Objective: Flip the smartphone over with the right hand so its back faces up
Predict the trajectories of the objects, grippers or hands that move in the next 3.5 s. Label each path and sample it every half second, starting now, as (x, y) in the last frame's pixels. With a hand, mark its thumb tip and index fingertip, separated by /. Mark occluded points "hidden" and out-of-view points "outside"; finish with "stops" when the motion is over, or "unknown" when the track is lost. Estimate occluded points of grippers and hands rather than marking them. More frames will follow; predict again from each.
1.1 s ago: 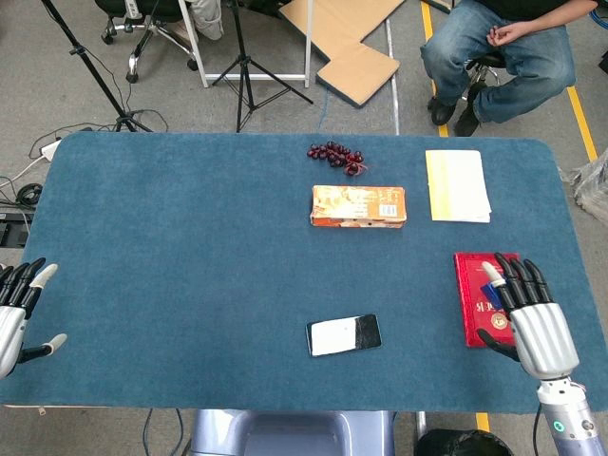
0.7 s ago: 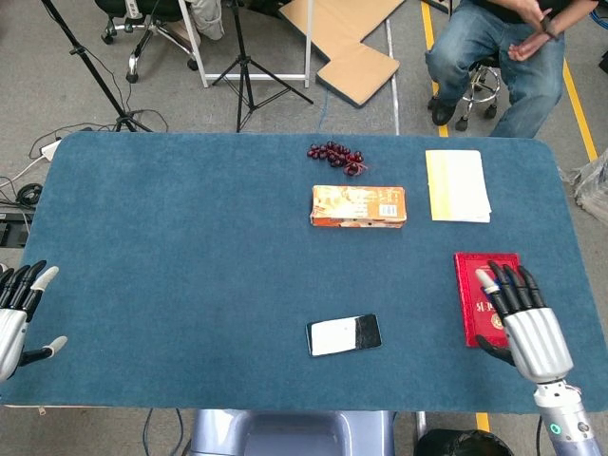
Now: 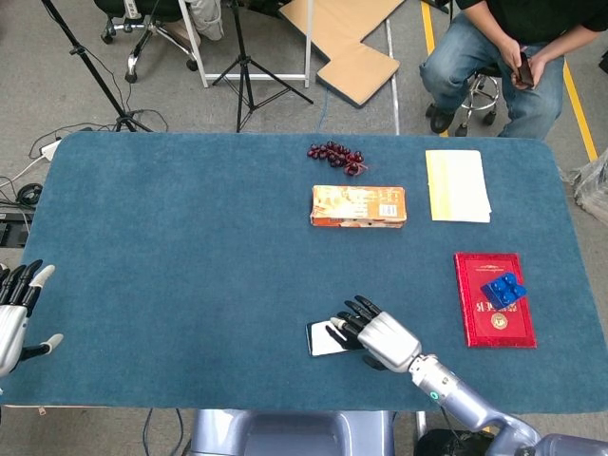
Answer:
light blue smartphone: (344, 335) (344, 335) (342, 334) (340, 335) (339, 324) (338, 284) (337, 276) (337, 276)
right robot hand: (364, 358)/(332, 319) (357, 352)/(325, 322) (352, 348)/(323, 320) (348, 347)/(323, 325) (346, 332)/(326, 318) (344, 291)/(328, 273) (347, 276)/(325, 241) (379, 295)/(358, 237)
human hand on the left: (521, 65)/(519, 81) (511, 74)/(508, 86) (507, 77)/(504, 88) (506, 78)/(504, 89) (504, 77)/(502, 88) (502, 76)/(500, 87) (502, 75)/(500, 86) (506, 74)/(501, 89)
human hand on the right: (524, 65)/(517, 85) (524, 79)/(515, 96) (523, 81)/(518, 99) (522, 82)/(519, 101) (520, 81)/(518, 100) (518, 81)/(516, 99) (518, 81)/(516, 99) (503, 72)/(504, 95)

